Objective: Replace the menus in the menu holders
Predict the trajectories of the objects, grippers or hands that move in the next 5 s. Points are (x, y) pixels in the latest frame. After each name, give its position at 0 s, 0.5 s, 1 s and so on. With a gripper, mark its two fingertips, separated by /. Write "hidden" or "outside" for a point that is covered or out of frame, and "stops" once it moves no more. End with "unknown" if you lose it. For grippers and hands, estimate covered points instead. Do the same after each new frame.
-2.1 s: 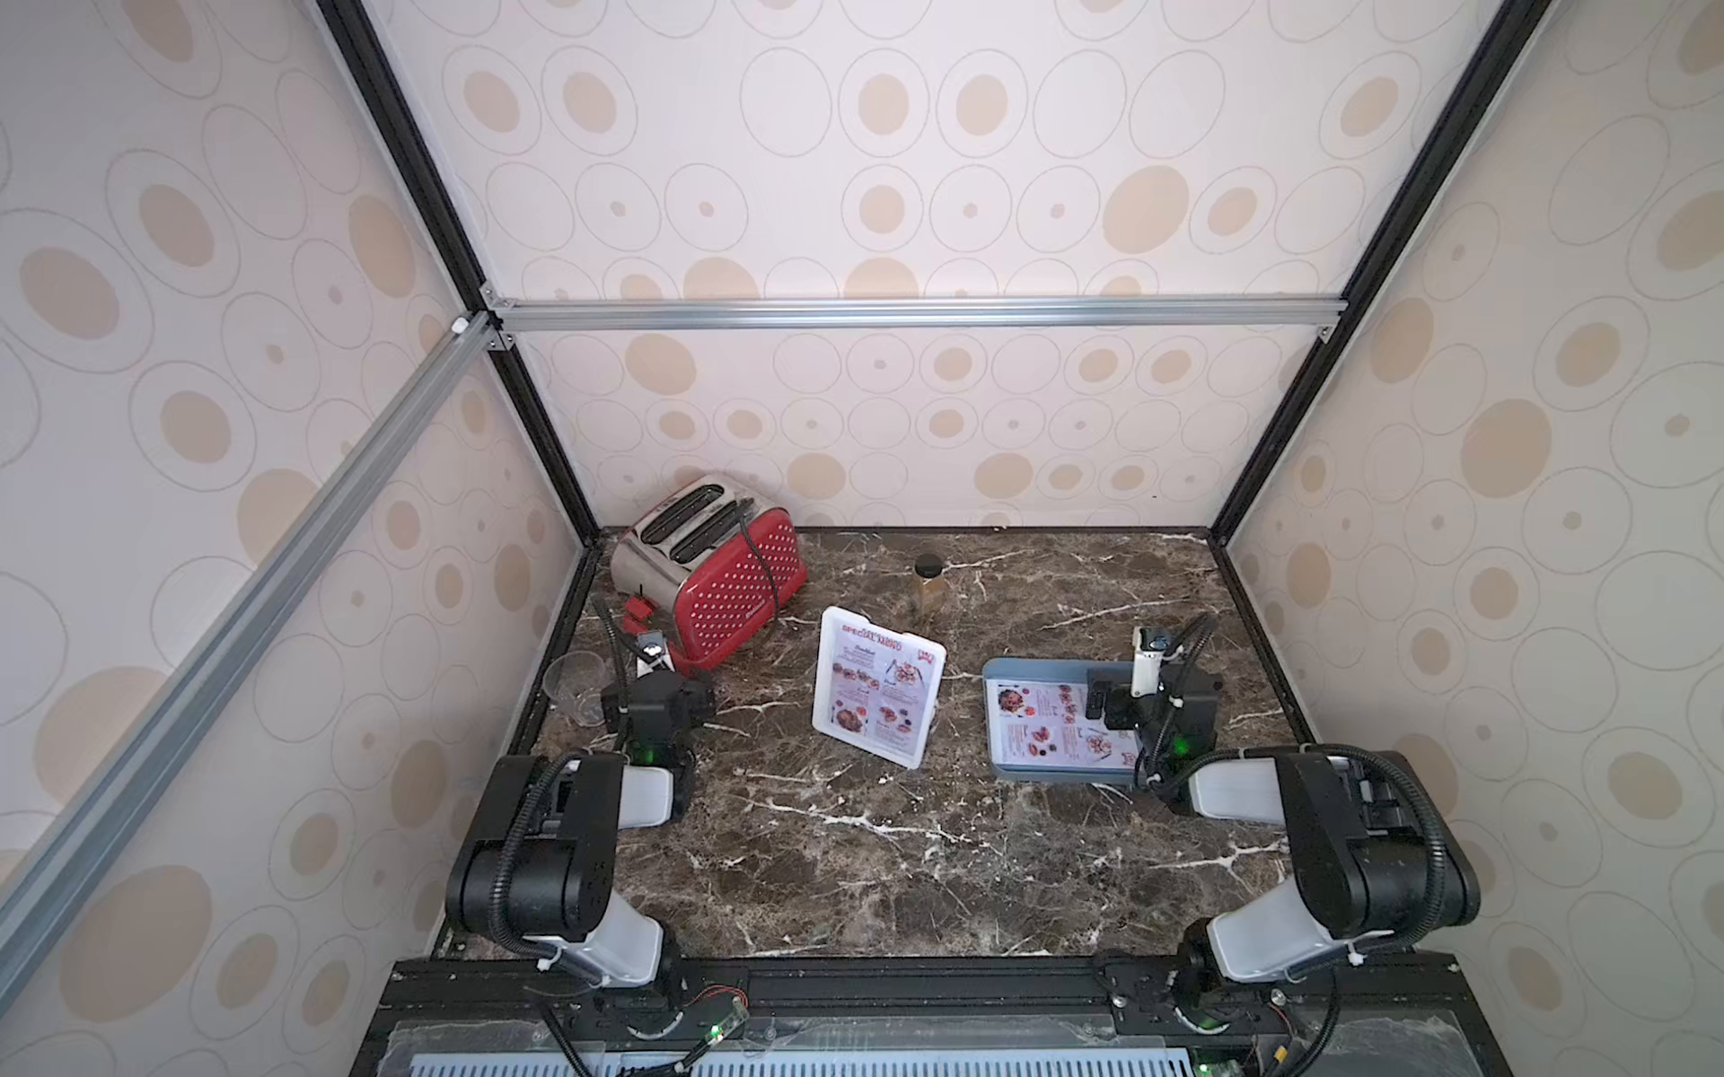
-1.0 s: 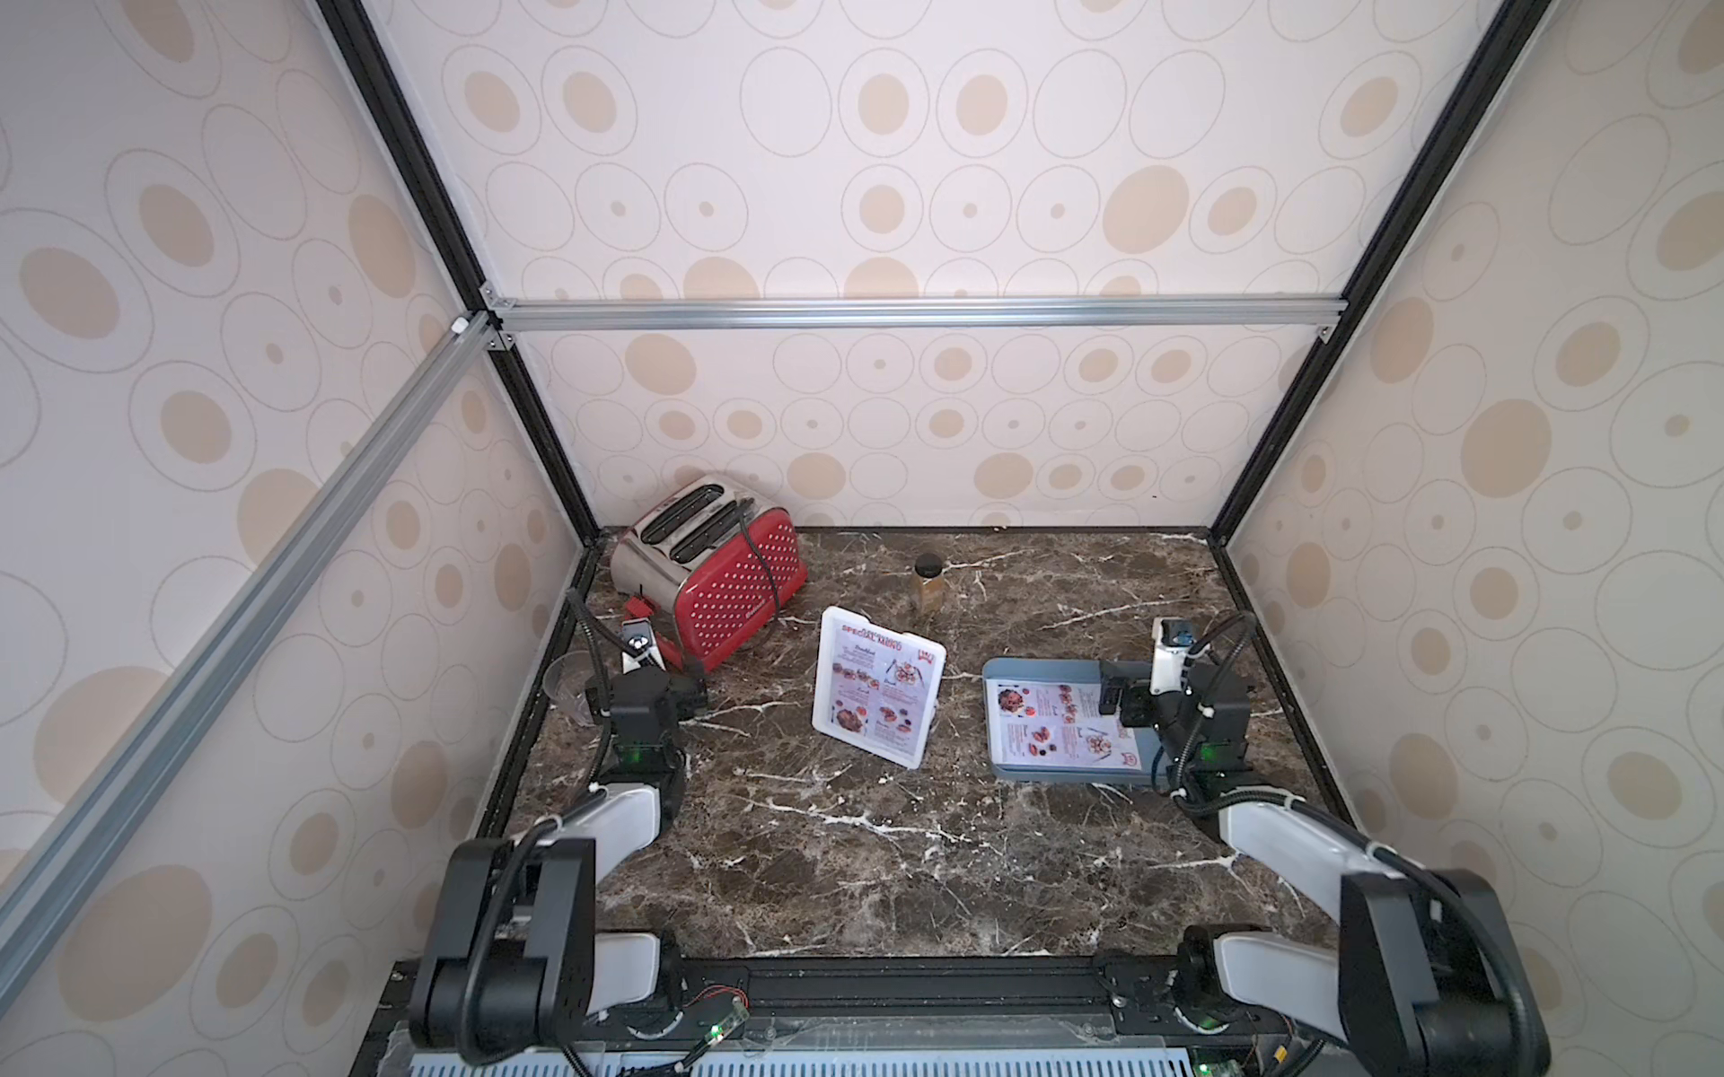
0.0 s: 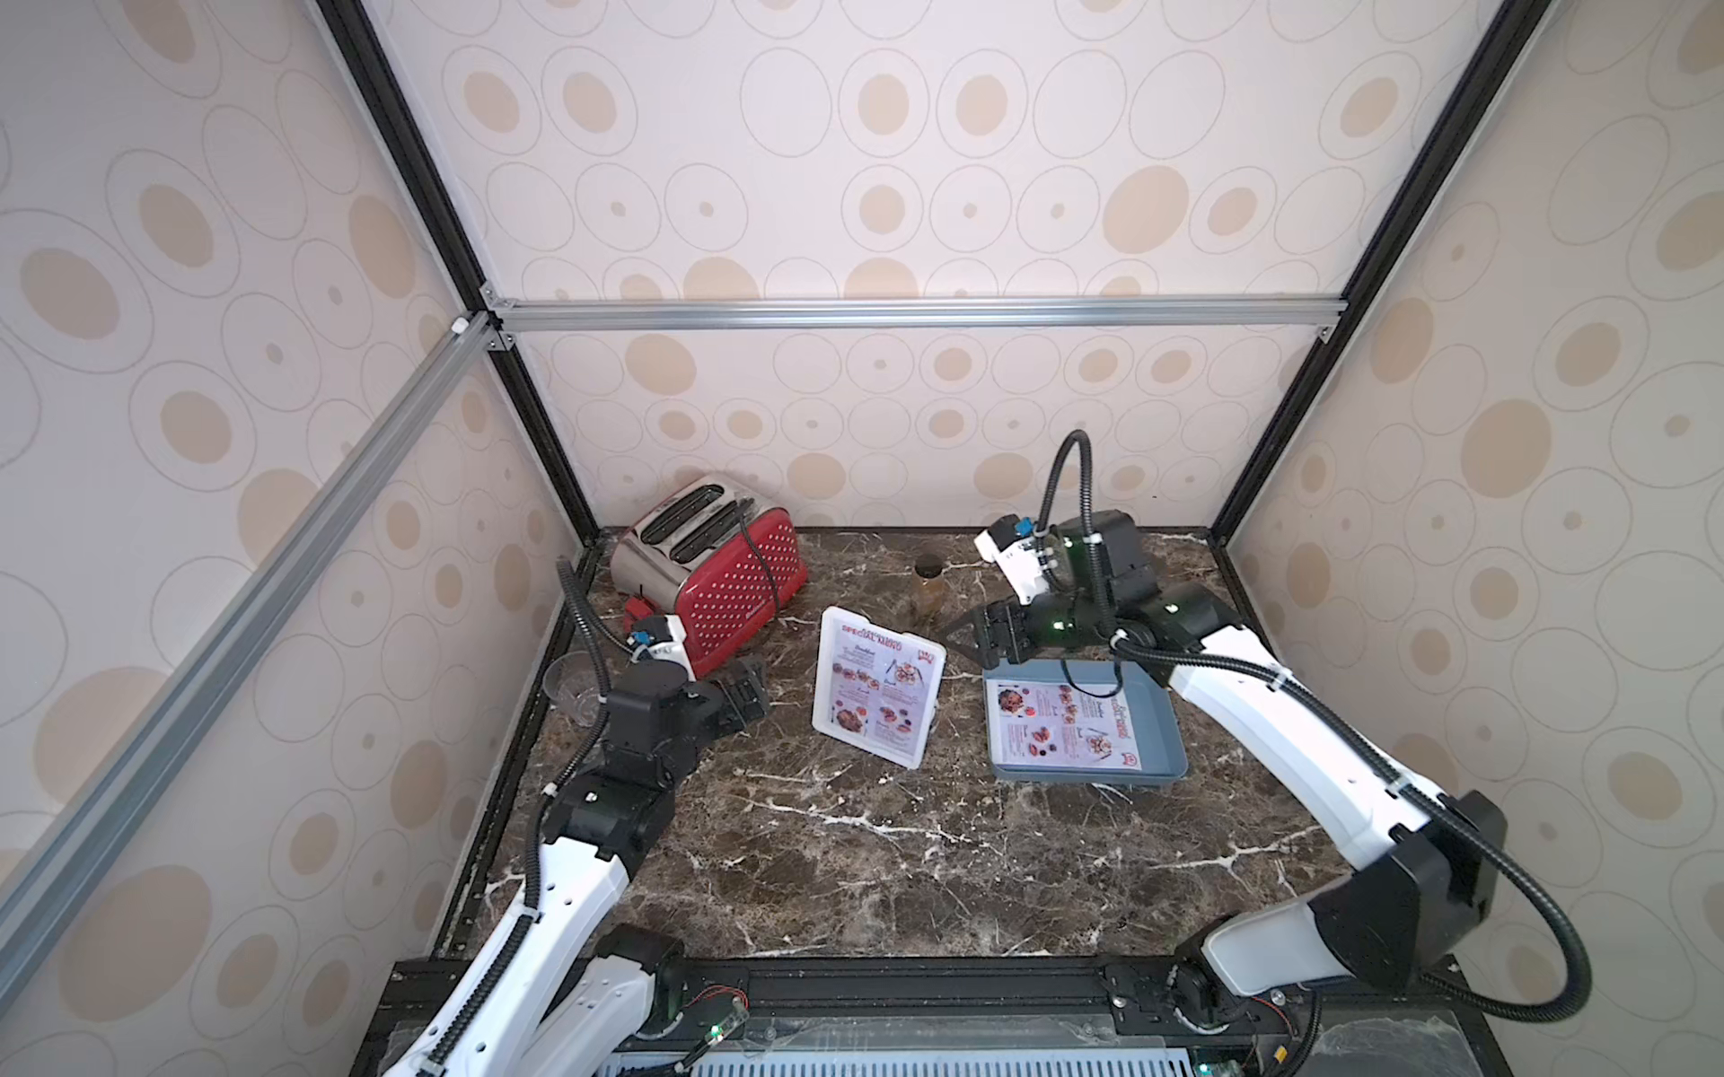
robot's left gripper: (701, 685)/(758, 660) (767, 697)/(812, 677) (786, 689)/(825, 671) (805, 678)/(842, 662) (806, 680)/(844, 666) (816, 685)/(854, 673) (826, 682)/(864, 671) (836, 680)/(876, 671) stops
robot's right gripper: (942, 636)/(978, 619) (899, 655)/(931, 642) (901, 679)/(931, 667) (920, 697)/(951, 686) (889, 639)/(910, 637) (875, 642)/(894, 641) (870, 649)/(888, 650) (876, 654)/(892, 656) (901, 643)/(918, 646) (896, 657)/(904, 659) (899, 658)/(900, 658)

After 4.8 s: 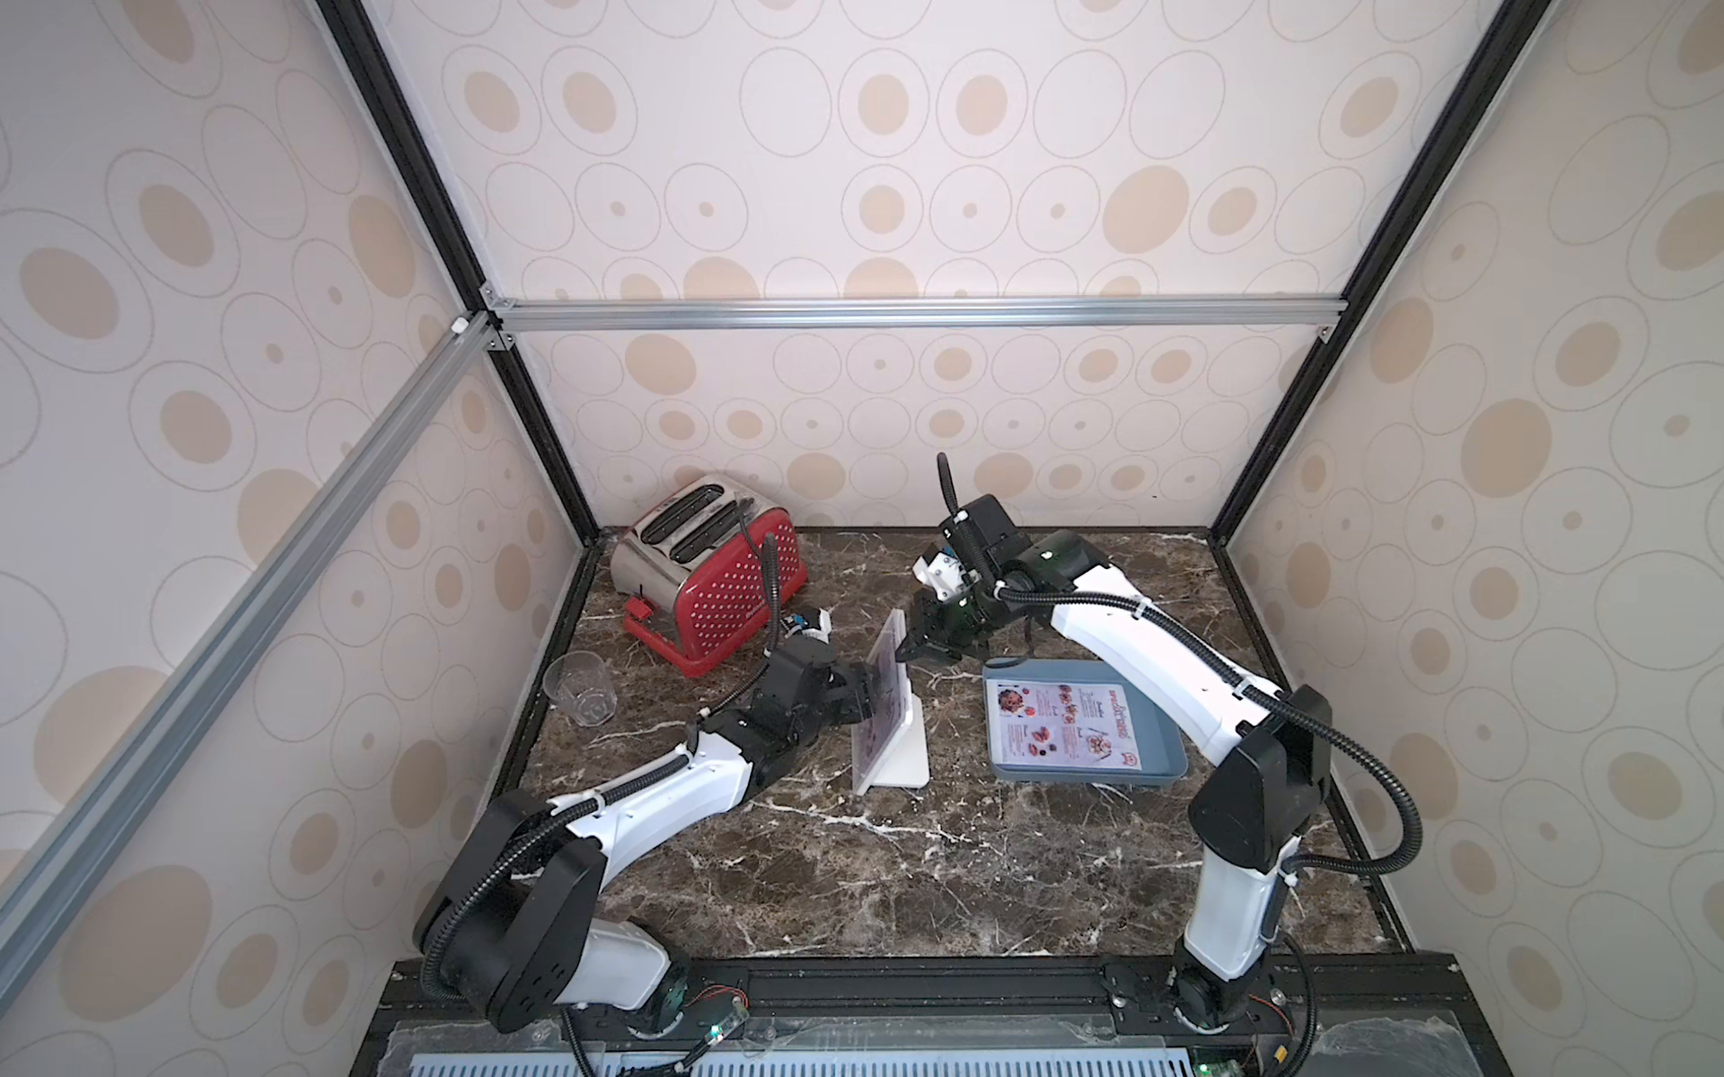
printed paper menu: (881, 700) (884, 700) (886, 700) (886, 700) (898, 674) (922, 633) (828, 711) (757, 828) (734, 868) (724, 855) (719, 852)
robot's left gripper: (840, 681)/(881, 673) (840, 681)/(881, 674) (841, 681)/(881, 674) (841, 681)/(881, 674) (811, 666)/(859, 662) (789, 585)/(852, 604) (584, 583)/(670, 557) (472, 654)/(560, 606) (480, 676)/(561, 628) (506, 683)/(587, 640) (517, 682)/(599, 642)
robot's right gripper: (898, 658)/(898, 658) (901, 659)/(902, 660) (898, 659)/(902, 660) (900, 656)/(901, 657) (916, 633)/(916, 633) (945, 594)/(945, 594) (833, 701)/(833, 701) (778, 816)/(778, 816) (751, 803)/(751, 803) (741, 761)/(741, 761) (735, 766)/(743, 736)

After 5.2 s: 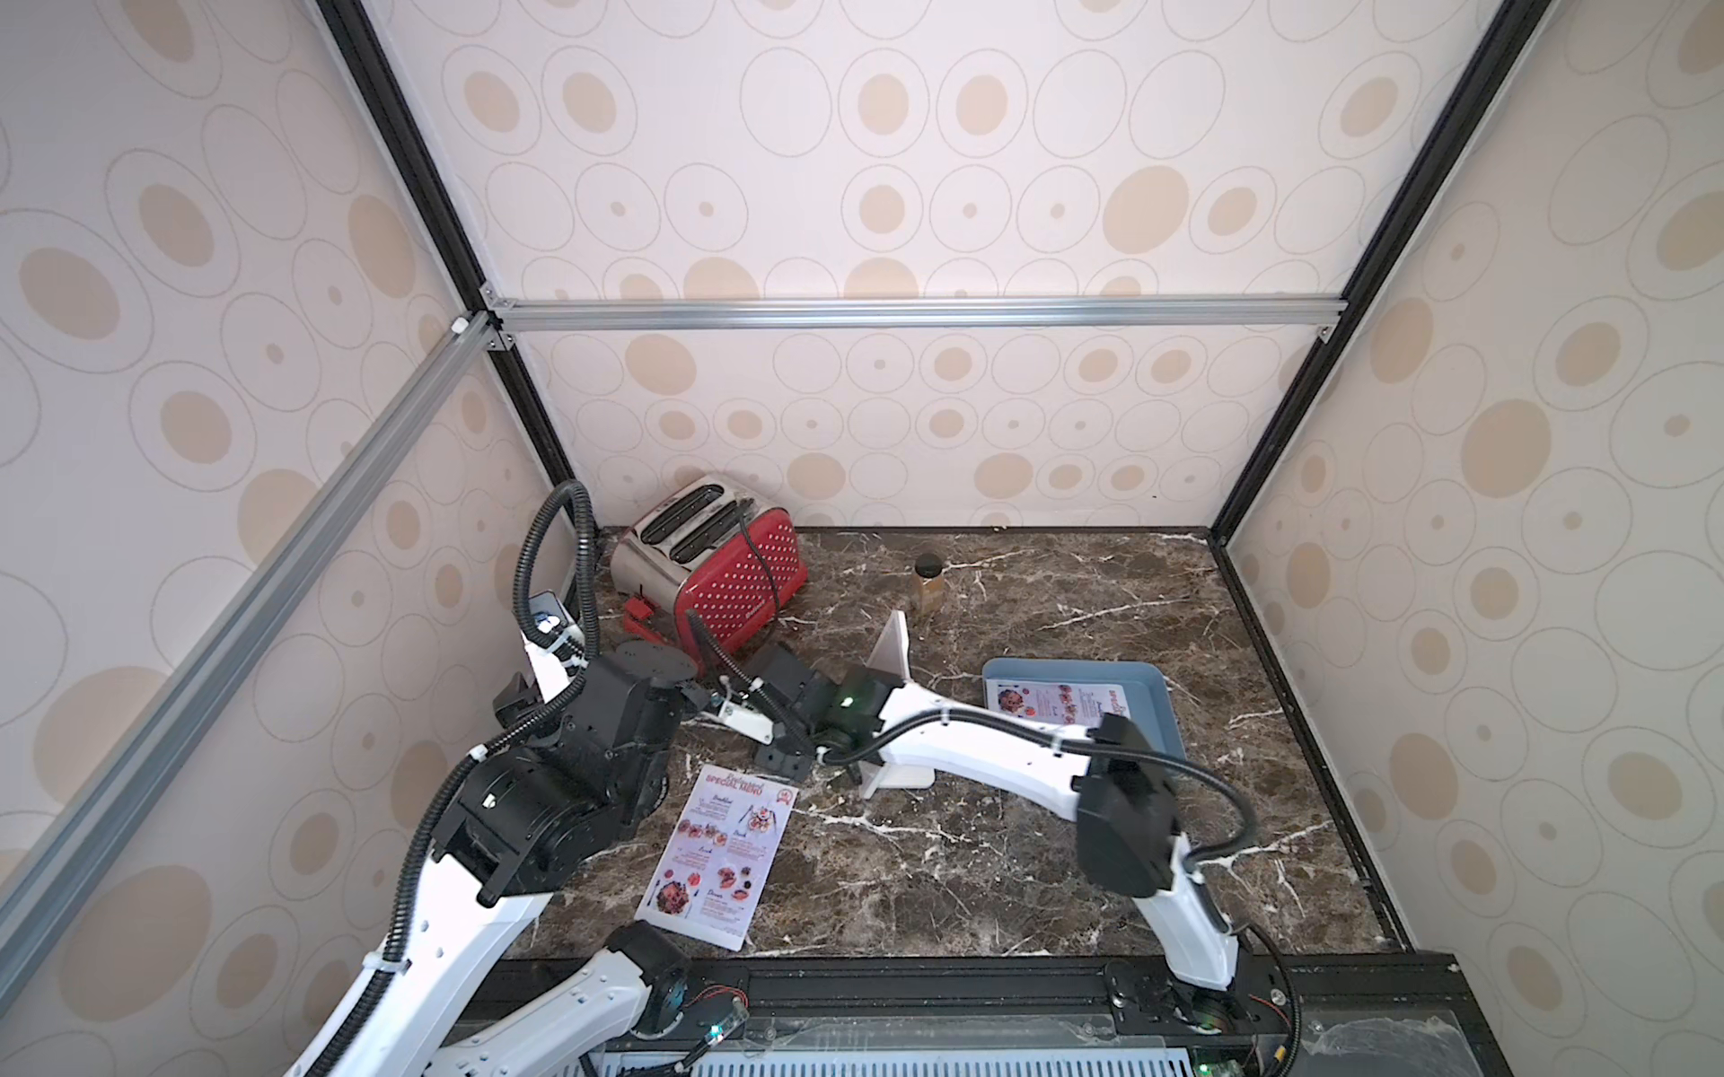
robot's left gripper: (532, 679)/(611, 640) (685, 645)/(755, 625) (847, 587)/(913, 586) (1005, 654)/(1063, 663) (981, 687)/(1026, 698) (973, 693)/(1003, 699) (979, 708)/(994, 710) (982, 707)/(992, 708) (982, 704)/(994, 706) (976, 650)/(1015, 664) (1031, 710)/(1065, 758)
robot's right gripper: (761, 748)/(772, 718) (967, 655)/(993, 644) (1118, 714)/(1147, 721) (1139, 710)/(1168, 720) (1123, 721)/(1150, 730) (1112, 716)/(1138, 726) (1111, 706)/(1134, 715) (1105, 717)/(1132, 728) (1077, 704)/(1099, 719) stops

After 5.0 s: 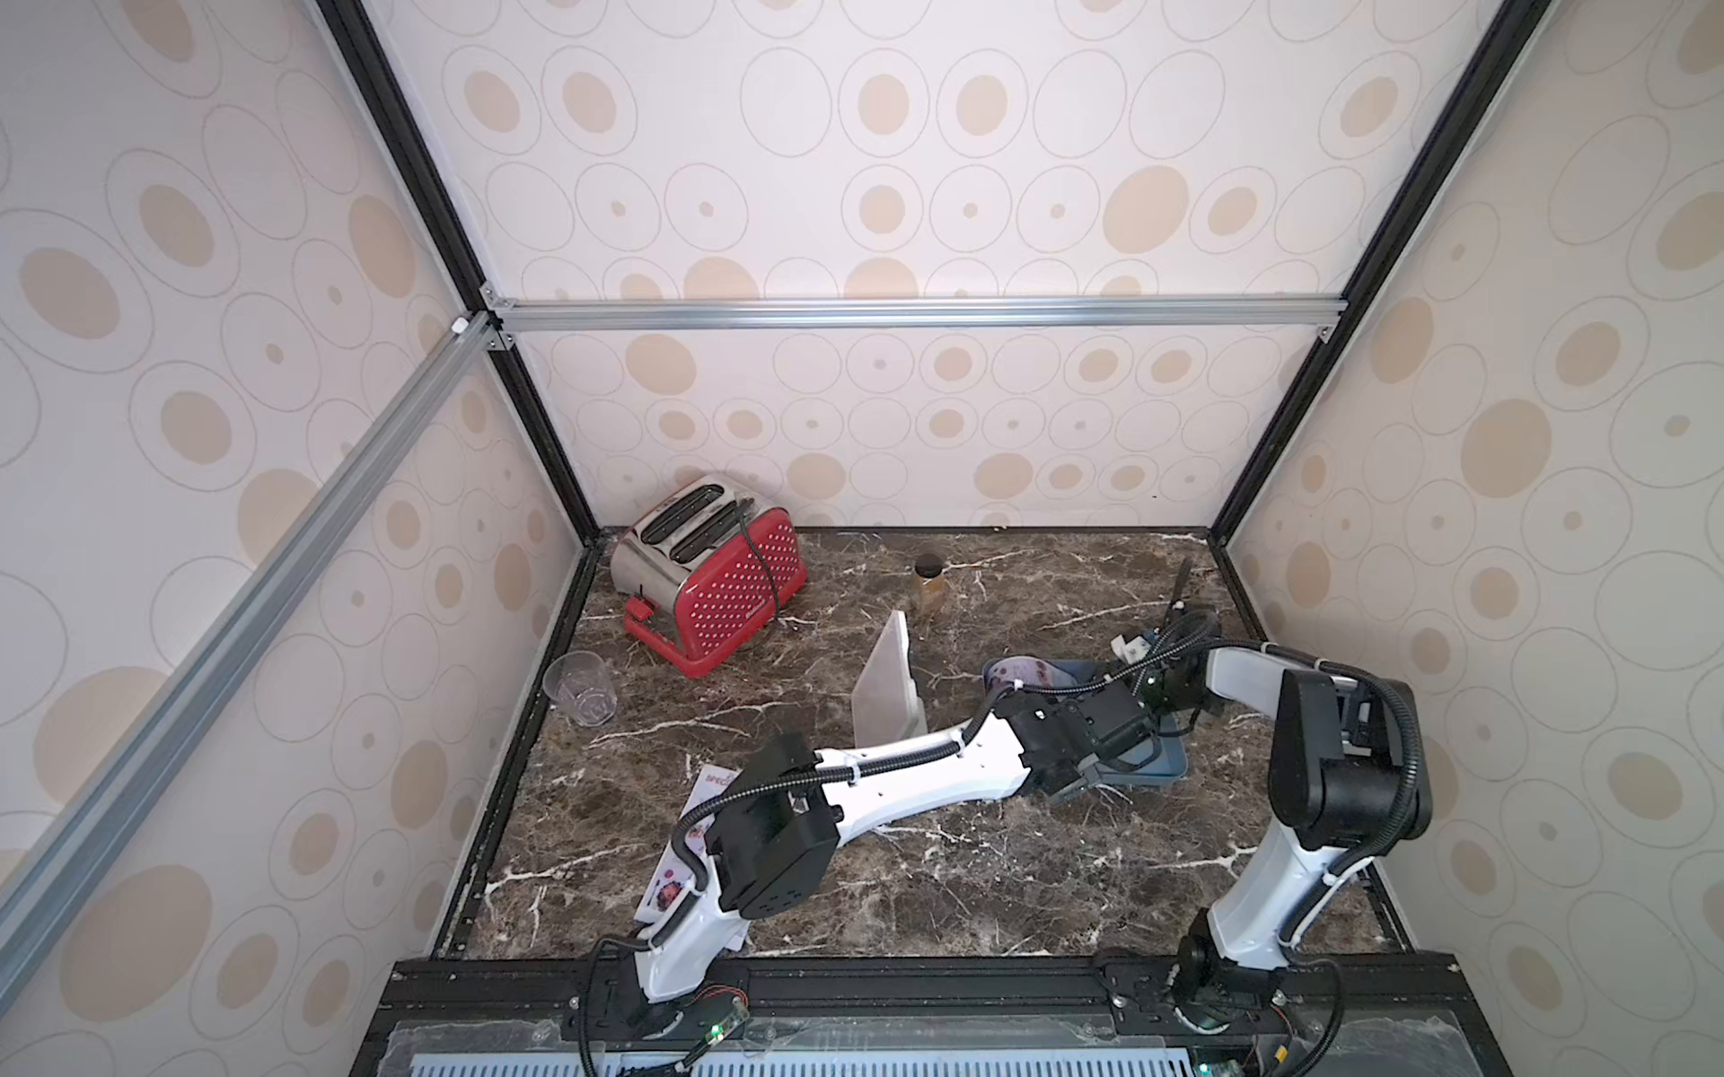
printed paper menu: (1032, 705) (1029, 705) (1029, 705) (1027, 705) (1026, 708) (1044, 698) (1056, 665) (1064, 657) (1086, 649) (1090, 643) (1104, 628)
robot's left gripper: (1032, 713)/(1065, 763) (1022, 713)/(1048, 765) (1017, 706)/(1039, 753) (1013, 702)/(1029, 742) (1012, 718)/(1017, 733) (1019, 712)/(1019, 712) (1040, 651)/(1040, 651) (1041, 647)/(1041, 647) (1043, 641)/(1043, 641) stops
robot's right gripper: (1068, 702)/(1088, 718) (1067, 702)/(1087, 718) (1066, 703)/(1085, 719) (1066, 705)/(1085, 722) (1067, 707)/(1086, 724) (1106, 661)/(1130, 685) (1157, 631)/(1194, 685) (1157, 636)/(1157, 707) (1147, 624)/(1134, 695) (1145, 615)/(1132, 652) (1136, 630)/(1136, 630)

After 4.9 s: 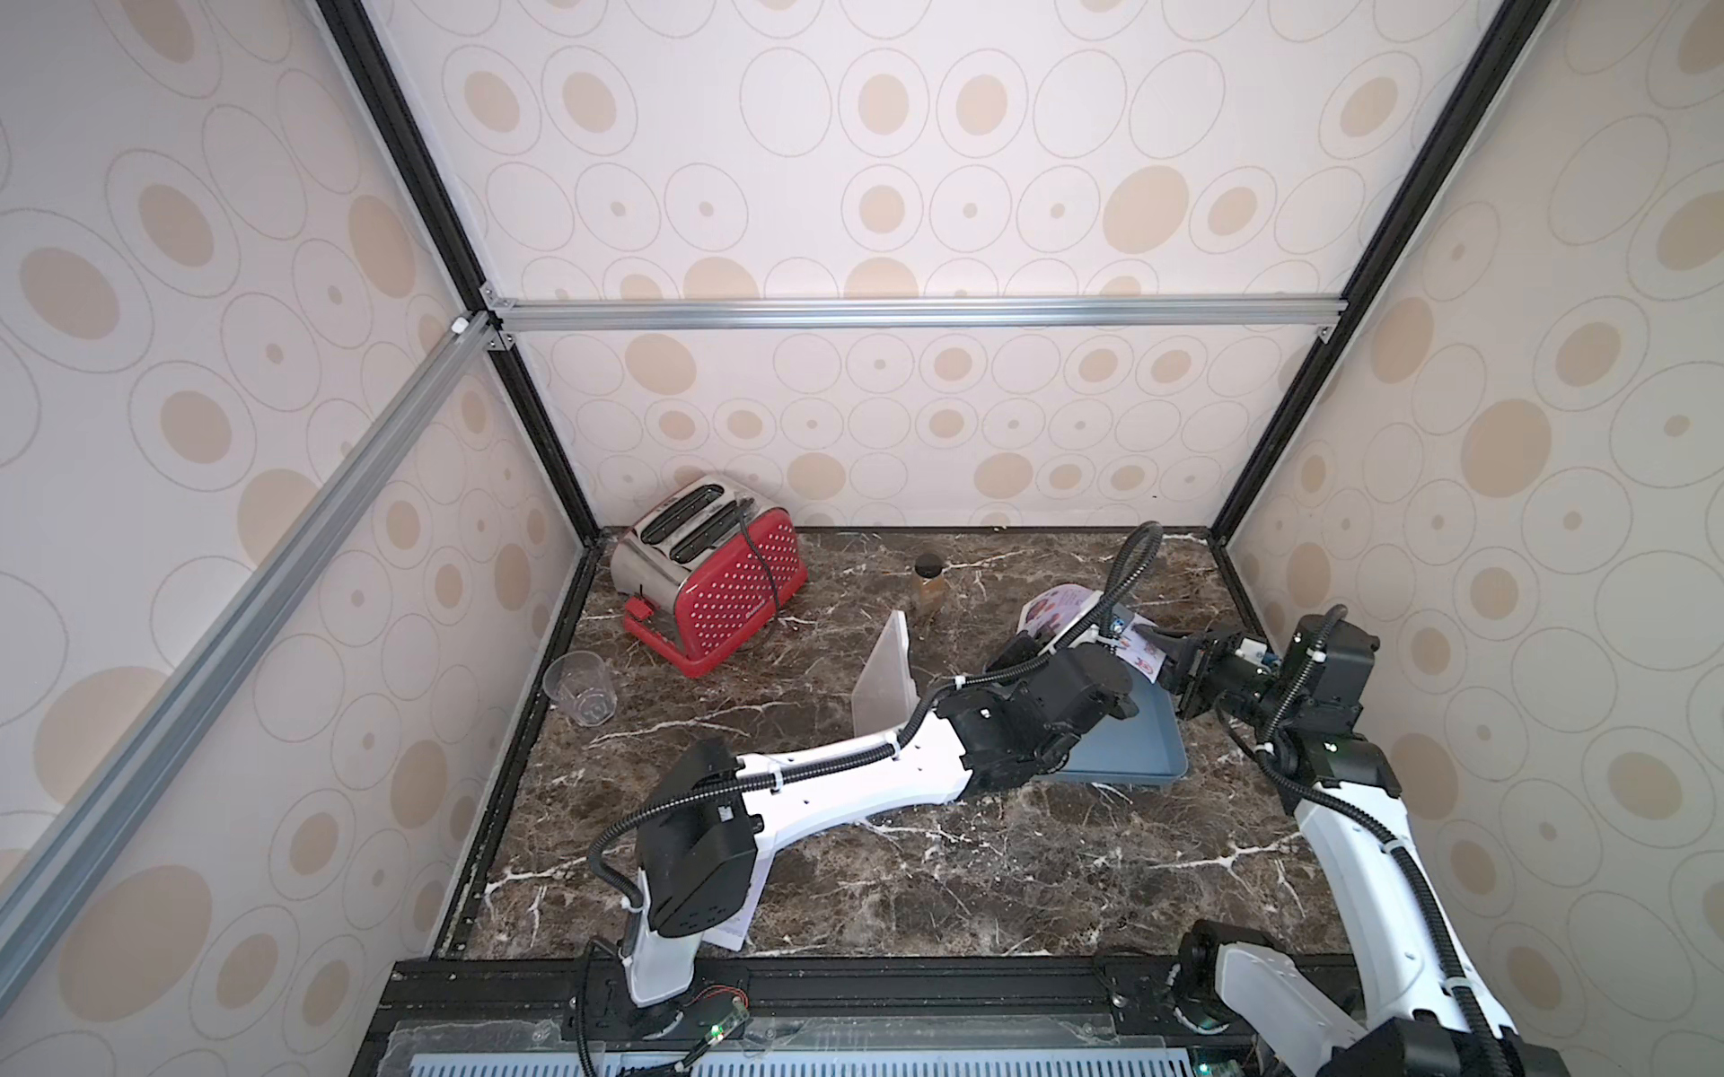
printed paper menu: (1094, 633) (1147, 611) (1061, 611) (894, 668) (928, 643) (966, 639) (982, 633) stops
robot's left gripper: (1045, 630)/(1045, 630) (982, 622)/(1044, 666) (815, 554)/(899, 560) (707, 614)/(781, 584) (730, 639)/(799, 613) (816, 649)/(879, 634) (847, 657)/(905, 646) (857, 660)/(913, 650) stops
robot's right gripper: (1138, 628)/(1135, 637) (1165, 588)/(1165, 588) (1038, 592)/(1039, 592) (920, 625)/(920, 625) (961, 605)/(961, 605) (993, 601)/(993, 601) (1013, 595)/(1013, 595) (1019, 594)/(1019, 594) stops

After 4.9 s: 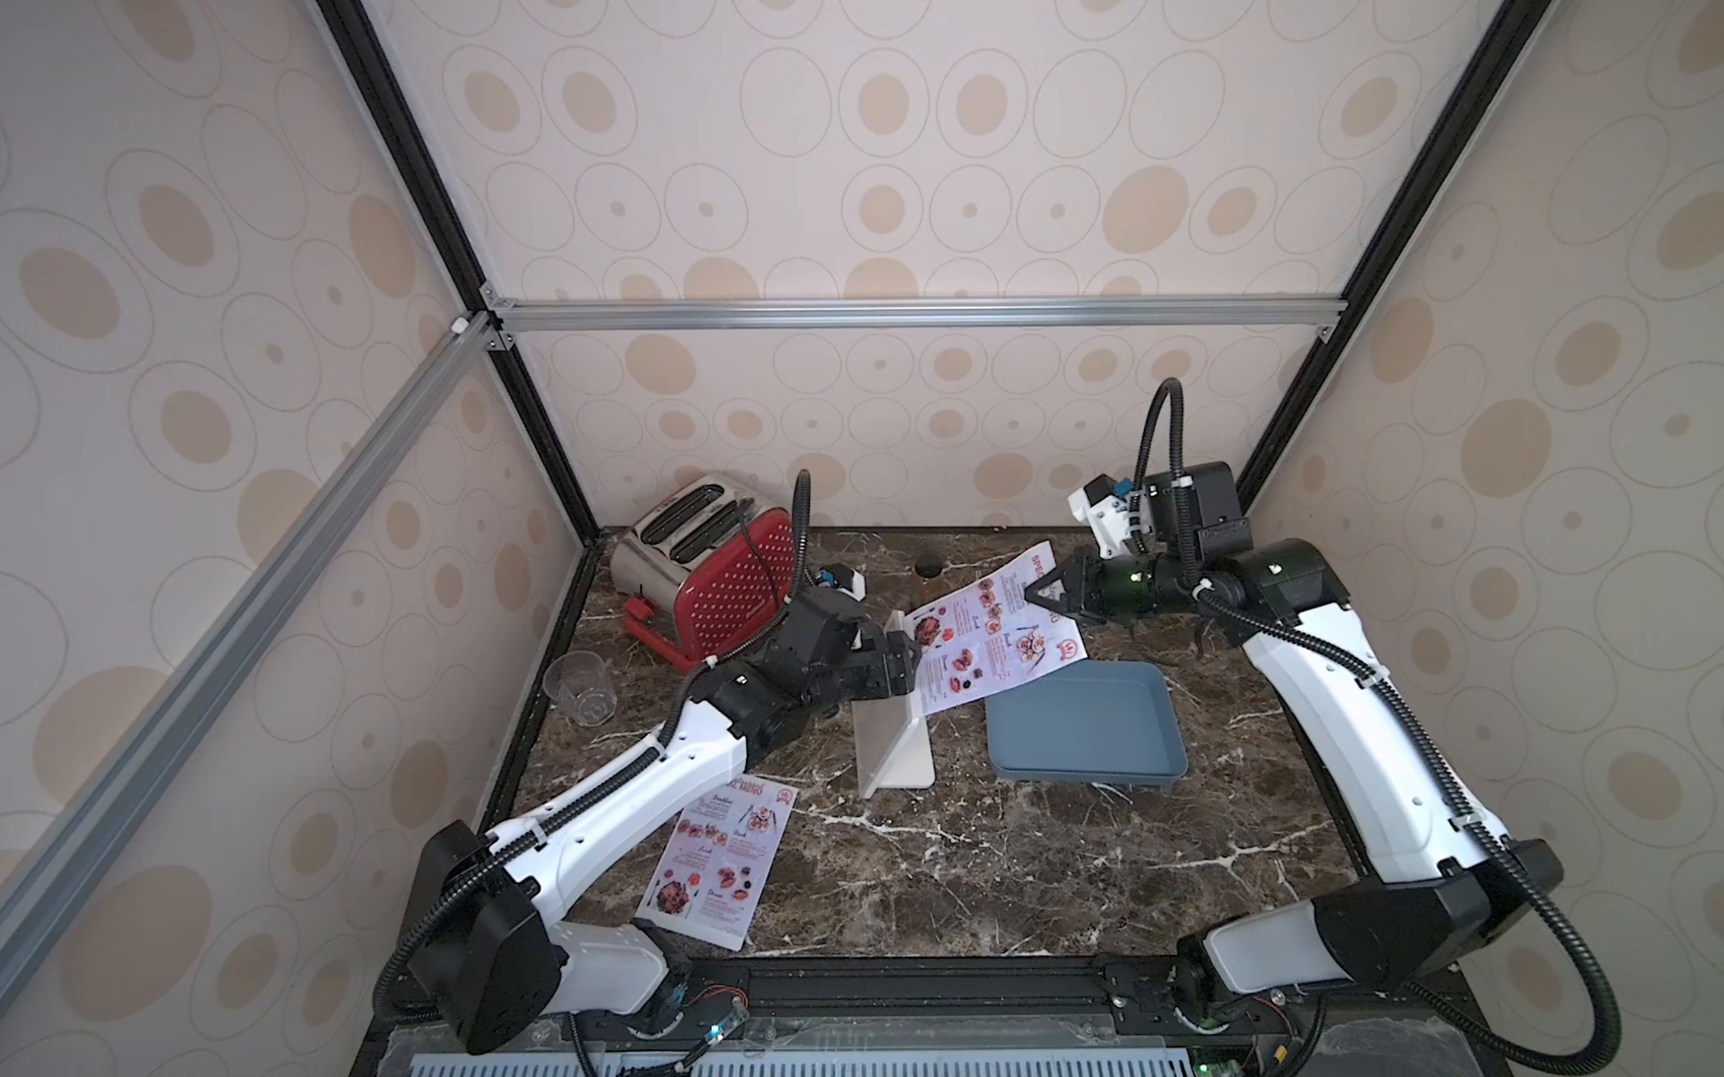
printed paper menu: (991, 633) (991, 633) (989, 635) (983, 633) (978, 630) (959, 630) (959, 630) (947, 643) (937, 638) (930, 646) (927, 649)
robot's left gripper: (862, 660)/(915, 650) (865, 656)/(918, 646) (848, 649)/(902, 638) (806, 632)/(863, 617) (800, 631)/(857, 616) (795, 631)/(853, 615) stops
robot's right gripper: (1028, 594)/(1028, 594) (1027, 594)/(1027, 594) (1025, 594)/(1025, 594) (1018, 594)/(1018, 594) (1007, 592)/(1007, 592) (980, 600)/(981, 600) (973, 590)/(973, 590) (950, 609)/(950, 609) (944, 597)/(944, 597) (930, 615)/(930, 615) (944, 607)/(944, 607)

